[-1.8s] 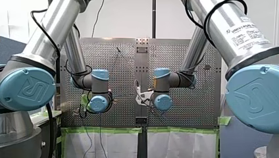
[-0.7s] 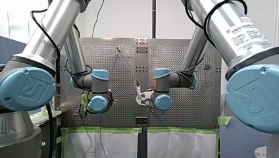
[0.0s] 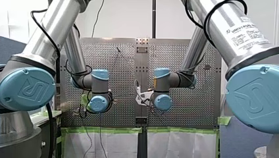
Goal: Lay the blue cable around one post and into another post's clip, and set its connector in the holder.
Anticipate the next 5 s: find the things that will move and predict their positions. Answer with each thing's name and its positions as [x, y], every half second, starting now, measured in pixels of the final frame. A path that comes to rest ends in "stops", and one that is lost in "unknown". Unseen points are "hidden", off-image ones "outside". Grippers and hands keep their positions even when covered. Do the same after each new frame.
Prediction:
thin blue cable: [101, 129] [101, 130] [100, 130] [100, 131] [99, 131] [100, 131] [100, 128] [100, 122] [98, 117] [99, 114] [100, 111]
robot's left gripper: [110, 96] [110, 96] [110, 96] [109, 101] [109, 101] [109, 101] [108, 99] [106, 93] [106, 83] [106, 80] [106, 72]
robot's right gripper: [151, 94] [151, 94] [151, 94] [151, 95] [151, 95] [151, 95] [146, 85] [150, 78] [151, 79] [151, 69] [151, 64]

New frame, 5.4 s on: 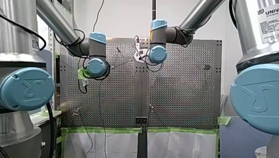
thin blue cable: [101, 110] [103, 107] [105, 104] [106, 102] [107, 100] [108, 98] [109, 97] [110, 98] [112, 98] [113, 99] [113, 101]
robot's left gripper: [106, 71] [106, 70] [106, 63] [107, 57] [106, 49] [107, 45] [106, 41] [107, 40] [106, 38] [105, 44] [106, 51]
robot's right gripper: [152, 58] [152, 60] [152, 52] [151, 43] [150, 35] [150, 33] [149, 32] [151, 34] [153, 36] [157, 39] [161, 46]

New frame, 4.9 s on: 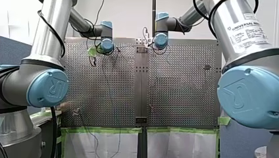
thin blue cable: [113, 101] [113, 102] [114, 99] [114, 96] [115, 91] [117, 87] [120, 86] [123, 86] [125, 86] [127, 87] [127, 88]
robot's right gripper: [160, 45] [165, 55] [167, 63] [168, 76] [177, 98] [193, 118] [201, 134] [199, 135] [200, 141] [202, 149] outside

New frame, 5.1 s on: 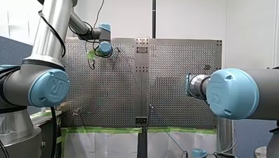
thin blue cable: [127, 88] [127, 88] [125, 89] [123, 89] [122, 88] [120, 87] [118, 86] [117, 86] stops
robot's right gripper: outside outside outside [200, 155] [199, 139] [195, 123] [193, 109] [188, 111] [185, 116] [184, 114] [181, 114]

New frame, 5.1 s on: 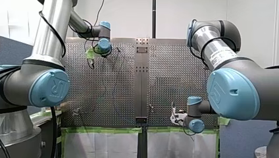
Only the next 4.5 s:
robot's left gripper: [104, 54] [107, 55] [108, 56] [108, 53] [109, 54] [108, 53] [107, 51] [101, 45] [101, 36] [102, 34]

